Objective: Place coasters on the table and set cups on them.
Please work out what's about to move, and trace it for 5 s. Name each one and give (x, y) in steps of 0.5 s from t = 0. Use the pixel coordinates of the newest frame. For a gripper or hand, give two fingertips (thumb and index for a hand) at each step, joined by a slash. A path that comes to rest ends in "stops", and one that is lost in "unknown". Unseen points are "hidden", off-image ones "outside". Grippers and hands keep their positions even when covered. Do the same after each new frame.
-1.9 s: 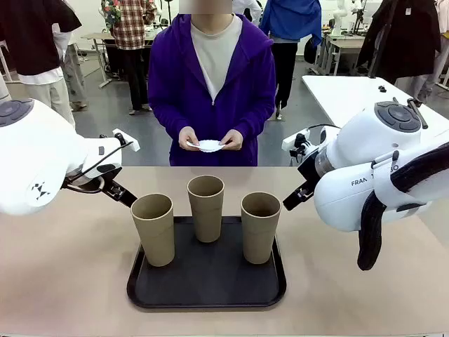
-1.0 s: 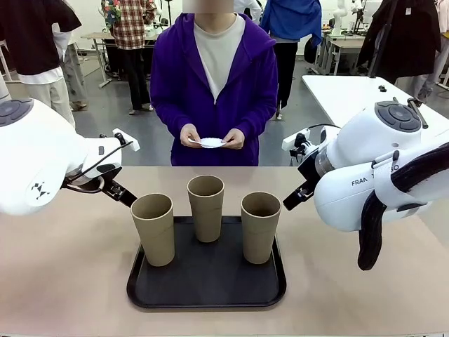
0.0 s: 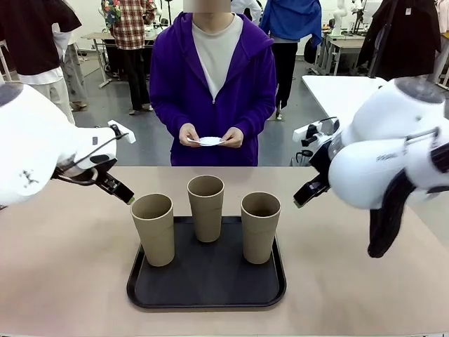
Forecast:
white paper coaster: (210, 141) (210, 140) (212, 140) (211, 140) (211, 140) (211, 140) (215, 150) (222, 166) (229, 182) (232, 190) (232, 191)
white paper coaster: (203, 142) (204, 140) (206, 140) (205, 140) (205, 140) (205, 140) (206, 138) (206, 133) (207, 128) (205, 129) (200, 134)
white paper coaster: (202, 142) (202, 140) (203, 140) (203, 140) (203, 140) (203, 140) (204, 138) (204, 133) (204, 129) (202, 130) (199, 135)
hand on the left: (198, 140)/(200, 145) (199, 139)/(201, 144) (199, 139)/(201, 144) (199, 139)/(201, 144) (199, 138)/(201, 144) (199, 138)/(201, 143) (199, 136)/(202, 141) (198, 132)/(204, 137) (197, 127)/(205, 133) (195, 129)/(203, 134) (192, 134)/(199, 139)
hand on the right: (222, 139)/(221, 144) (223, 138)/(221, 143) (224, 138)/(222, 143) (223, 138)/(221, 143) (223, 138)/(221, 143) (224, 138)/(222, 143) (228, 147)/(226, 152) (233, 162)/(234, 166) (238, 176)/(242, 180) (232, 171)/(234, 175) (217, 154)/(217, 159)
robot's left gripper: (131, 202)/(108, 186) (87, 197)/(62, 180) (69, 200)/(45, 185) (69, 183)/(51, 184) (51, 159)/(56, 186) (39, 159)/(43, 190) stops
robot's right gripper: (321, 189)/(297, 204) (362, 192)/(334, 206) (374, 205)/(345, 220) (375, 207)/(354, 202) (375, 205)/(385, 173) (386, 210)/(399, 175) (389, 211)/(401, 176) stops

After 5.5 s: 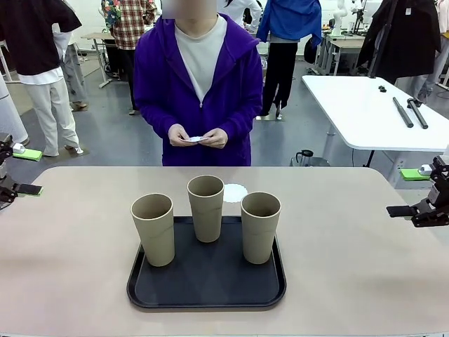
white paper coaster: (196, 139) (201, 138) (205, 138) (210, 137) (215, 137) (217, 136) (219, 135) stops
white paper coaster: (195, 140) (199, 139) (204, 139) (208, 138) (213, 138) (216, 137) (218, 136) stops
hand on the left: (189, 139)/(196, 143) (193, 138)/(200, 142) (198, 137)/(204, 142) (203, 137)/(208, 141) (208, 137)/(212, 141) (211, 136)/(214, 141) (213, 135)/(215, 140) stops
hand on the right: (203, 137)/(200, 142) (208, 136)/(205, 141) (212, 135)/(209, 141) (216, 135)/(213, 140) (221, 134)/(217, 140) (223, 134)/(221, 139) (223, 133)/(224, 138) stops
robot's left gripper: (40, 160)/(41, 192) (40, 160)/(41, 192) (40, 160)/(41, 192) (40, 160)/(41, 192) (41, 159)/(42, 191) (72, 148)/(64, 162) (69, 184)/(65, 167) (80, 193)/(75, 170) (90, 185)/(95, 164) (95, 183)/(112, 162) (108, 206)/(126, 189)

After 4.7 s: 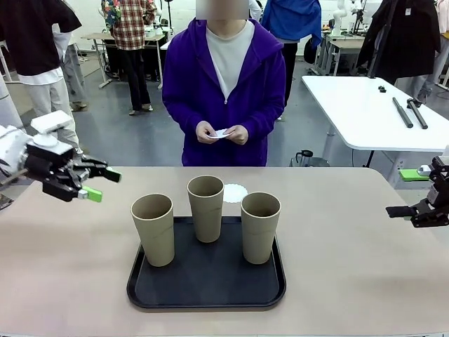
robot's left gripper: (102, 199)/(121, 180) (107, 205)/(126, 189) (108, 206)/(127, 189) (111, 222)/(131, 201) (118, 230)/(136, 208) (129, 237)/(148, 216) (140, 243)/(160, 222) (145, 252)/(166, 231) (148, 252)/(168, 231) (147, 258)/(170, 237) (155, 256)/(168, 244)

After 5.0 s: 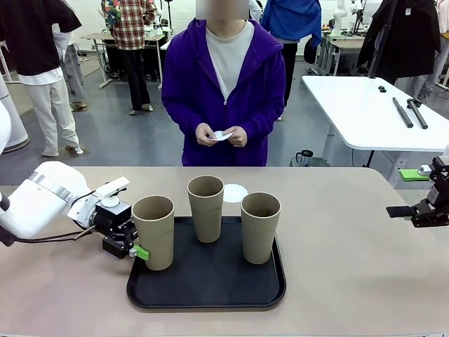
tall beige cup: (155, 232) (154, 228) (150, 202) (155, 144) (156, 124) (159, 110) (171, 99) (195, 125) (218, 138) (230, 146) (234, 150)
white paper coaster: (220, 136) (220, 136) (221, 136) (222, 136) (222, 136) (219, 135) (214, 133) stops
white paper coaster: (220, 136) (220, 136) (220, 137) (221, 137) (221, 137) (218, 136) (213, 133) stops
hand on the left: (214, 137)/(217, 142) (215, 137)/(217, 142) (216, 138)/(217, 143) (216, 138)/(218, 143) (216, 138)/(218, 143) (213, 136)/(215, 141) (208, 135)/(209, 140) stops
hand on the right: (224, 133)/(227, 139) (224, 134)/(227, 139) (224, 134)/(228, 139) (224, 134)/(229, 140) (224, 134)/(229, 140) (222, 133)/(226, 138) (217, 131)/(220, 136) stops
robot's left gripper: (155, 256)/(168, 244) (149, 259)/(170, 240) (147, 229)/(166, 211) (152, 164)/(170, 151) (153, 151)/(171, 139) (156, 138)/(172, 127) (169, 118)/(181, 111) (194, 143)/(204, 136) (217, 156)/(225, 148) (228, 165)/(236, 155) (233, 169)/(240, 159)

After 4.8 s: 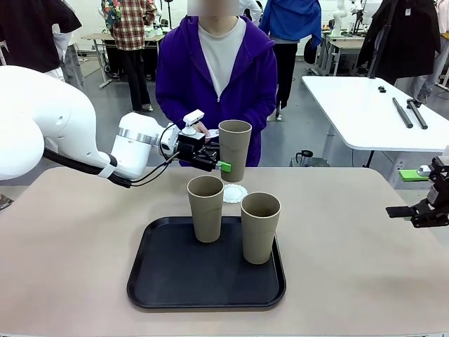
tall beige cup: (234, 150) (234, 150) (233, 155) (232, 162) (232, 164) (231, 167) (230, 170) stops
robot's left gripper: (232, 169)/(240, 158) (232, 169)/(240, 159) (231, 175)/(239, 164) (229, 183)/(238, 171) (231, 183)/(239, 171) (230, 186)/(238, 175) (228, 189)/(237, 178) (225, 192)/(236, 180) (221, 195)/(233, 182) (210, 181)/(220, 169) (193, 160)/(196, 148)

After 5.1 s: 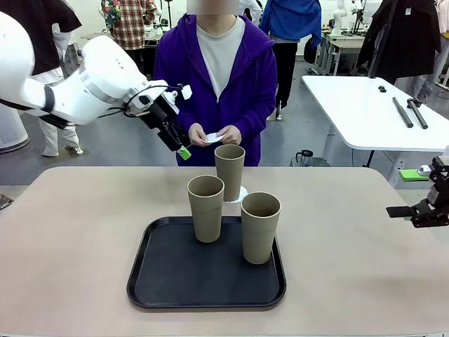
white paper coaster: (213, 138) (214, 141) (216, 143) (214, 145) (209, 146) (214, 147) (214, 152) (214, 149) (215, 148) (223, 148) (260, 151)
white paper coaster: (213, 138) (213, 141) (213, 144) (210, 145) (204, 147) (202, 149) (204, 150) (206, 148) stops
hand on the left: (207, 140)/(209, 145) (207, 141)/(210, 146) (208, 142)/(210, 148) (204, 145)/(207, 150) (198, 147)/(201, 152) (196, 148)/(199, 152) (199, 150)/(203, 154) (200, 147)/(204, 152) (202, 146)/(204, 151) (203, 146)/(206, 151) (204, 145)/(209, 149)
hand on the right: (217, 134)/(221, 140) (223, 137)/(223, 142) (226, 141)/(225, 146) (224, 143)/(225, 148) (220, 145)/(221, 150) (224, 145)/(225, 150) (224, 147)/(225, 152) (225, 144)/(226, 150) (225, 144)/(226, 150) (233, 145)/(235, 150) (270, 148)/(274, 153)
robot's left gripper: (188, 158)/(189, 147) (147, 163)/(141, 150) (124, 167)/(118, 154) (128, 166)/(122, 153) (121, 169)/(113, 156) (25, 191)/(2, 179) (25, 188)/(4, 180) outside outside stops

